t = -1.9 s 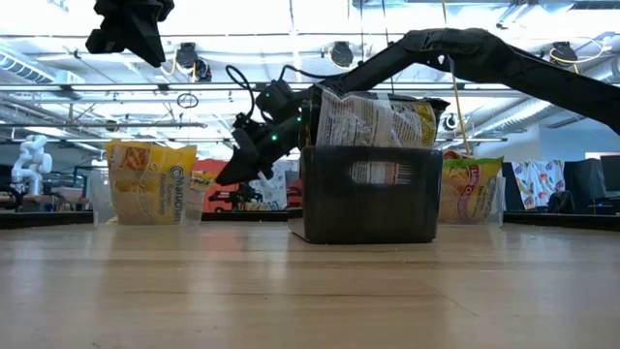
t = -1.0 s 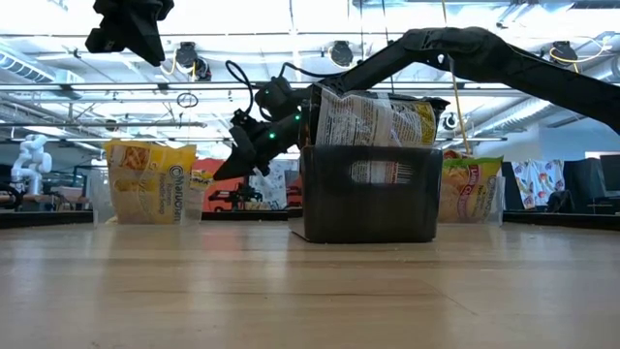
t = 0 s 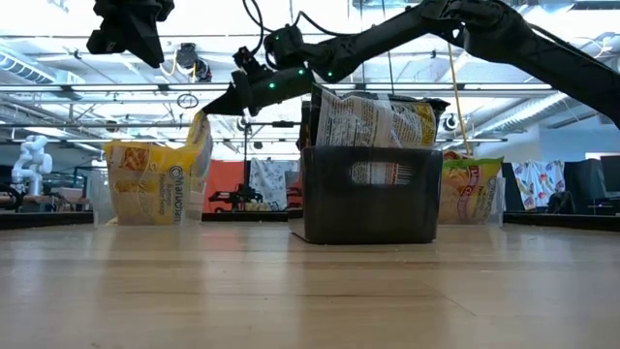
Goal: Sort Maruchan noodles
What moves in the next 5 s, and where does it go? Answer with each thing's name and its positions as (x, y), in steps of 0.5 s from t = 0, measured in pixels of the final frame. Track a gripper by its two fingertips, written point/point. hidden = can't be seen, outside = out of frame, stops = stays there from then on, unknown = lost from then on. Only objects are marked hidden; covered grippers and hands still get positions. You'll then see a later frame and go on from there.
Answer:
yellow Maruchan noodle packet: (190, 157) (182, 153) (175, 143) (169, 137) (169, 142) (176, 142) stops
robot's left gripper: (159, 69)/(163, 64) (140, 81)/(145, 78) (137, 82)/(142, 79) (137, 82)/(142, 79) (138, 83)/(142, 80) (145, 91)/(148, 89) (163, 101)/(163, 101) (160, 95)/(158, 93) (177, 92)/(177, 91) (172, 108)/(171, 107) (175, 115)/(174, 114)
robot's right gripper: (204, 108)/(204, 108) (192, 105)/(192, 105) (176, 93)/(176, 93) (165, 81)/(165, 81) (181, 99)/(181, 99) (184, 95)/(184, 95) stops

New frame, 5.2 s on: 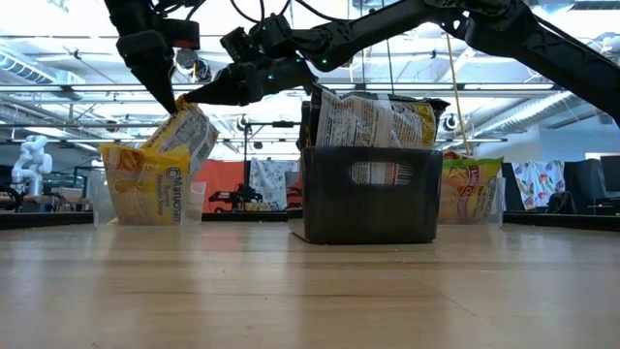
yellow Maruchan noodle packet: (177, 143) (177, 143) (166, 147) (167, 146) (168, 146) (163, 154) (158, 164) (155, 170) (153, 169) (155, 174) (158, 179)
robot's left gripper: (175, 115)/(174, 114) (171, 117)/(171, 117) (152, 121)/(152, 121) (133, 122)/(133, 122) (159, 119)/(159, 119) (163, 121)/(163, 121) (157, 140)/(157, 140) (143, 134)/(143, 134) (141, 134)/(141, 134) (144, 139)/(144, 139) (162, 155)/(162, 155)
robot's right gripper: (185, 95)/(185, 95) (185, 96)/(185, 96) (190, 80)/(190, 80) (200, 93)/(200, 93) (203, 94)/(203, 94) (203, 94)/(203, 94) (202, 94)/(202, 94) (202, 94)/(202, 94) (202, 94)/(202, 94) (202, 94)/(202, 94) (211, 90)/(211, 90)

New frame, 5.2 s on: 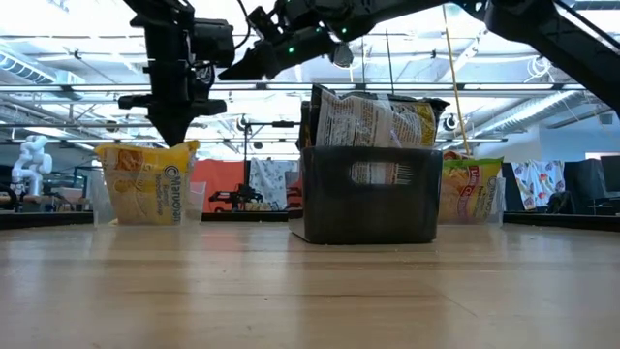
robot's left gripper: (176, 155)/(176, 155) (175, 157)/(175, 157) (170, 157)/(170, 157) (171, 158)/(173, 158) (174, 157)/(176, 157) (182, 156)/(184, 156) (187, 142)/(188, 142) (174, 90)/(176, 89) (156, 65)/(158, 65) stops
robot's right gripper: (218, 76)/(218, 76) (231, 69)/(231, 69) (231, 72)/(231, 72) (232, 74)/(232, 74) (232, 74)/(232, 74) (241, 56)/(241, 56) (245, 55)/(245, 55) (229, 52)/(229, 52) (205, 50)/(205, 50) (214, 124)/(214, 124) (207, 147)/(207, 147)

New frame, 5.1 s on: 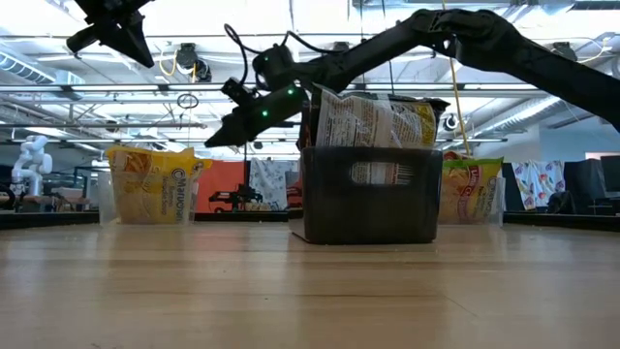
yellow Maruchan noodle packet: (162, 183) (162, 183) (162, 183) (162, 183) (162, 183) (162, 183) (160, 183) (159, 180) (160, 170) (162, 163) (158, 143)
robot's right gripper: (205, 144)/(205, 144) (198, 124)/(198, 124) (202, 142)/(207, 141) (209, 154)/(212, 153) (205, 153)/(207, 152) (205, 160)/(207, 159) (202, 171)/(204, 170) (199, 159)/(199, 159) (199, 134)/(199, 134) (180, 129)/(180, 129) (163, 106)/(163, 106)

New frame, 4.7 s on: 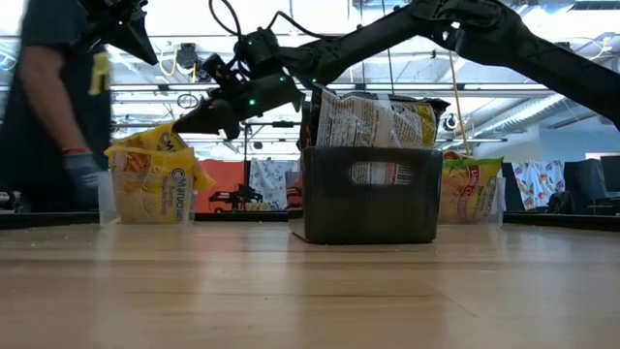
yellow Maruchan noodle packet: (162, 163) (156, 129) (157, 124) (156, 135) (155, 137) (155, 143) (156, 153) (157, 161) (158, 169) stops
robot's left gripper: (157, 66)/(159, 65) (157, 66)/(159, 65) (157, 66)/(159, 65) (157, 66)/(159, 65) (158, 66)/(159, 65) (158, 65)/(159, 64) (158, 65)/(159, 64) (158, 65)/(159, 64) (158, 65)/(159, 64) (186, 69)/(187, 68) (251, 76)/(252, 75)
robot's right gripper: (171, 127)/(171, 127) (164, 89)/(164, 89) (163, 82)/(163, 82) (163, 93)/(163, 93) (160, 94)/(160, 94) (157, 104)/(157, 104) (154, 121)/(154, 121) (153, 102)/(154, 101) (200, 65)/(201, 66) (274, 36)/(275, 36) (338, 23)/(339, 23)

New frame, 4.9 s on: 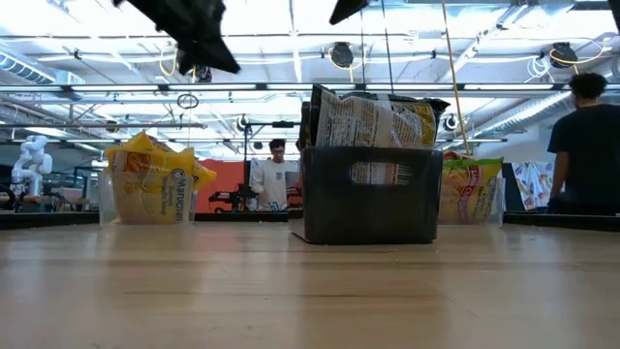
robot's left gripper: (238, 73)/(238, 72) (299, 69)/(300, 68) (303, 74)/(303, 72) (289, 69)/(290, 67) (278, 53)/(279, 51) (278, 53)/(279, 52) (276, 58)/(277, 57) (272, 68)/(272, 66) stops
robot's right gripper: (329, 24)/(330, 24) (366, 36)/(366, 35) (370, 63)/(370, 63) (363, 138)/(362, 135) (339, 128)/(339, 125) (340, 127)/(341, 126) (347, 169)/(346, 166) (372, 196)/(371, 195) (377, 202)/(377, 202) (376, 217)/(377, 216) (373, 215)/(373, 215)

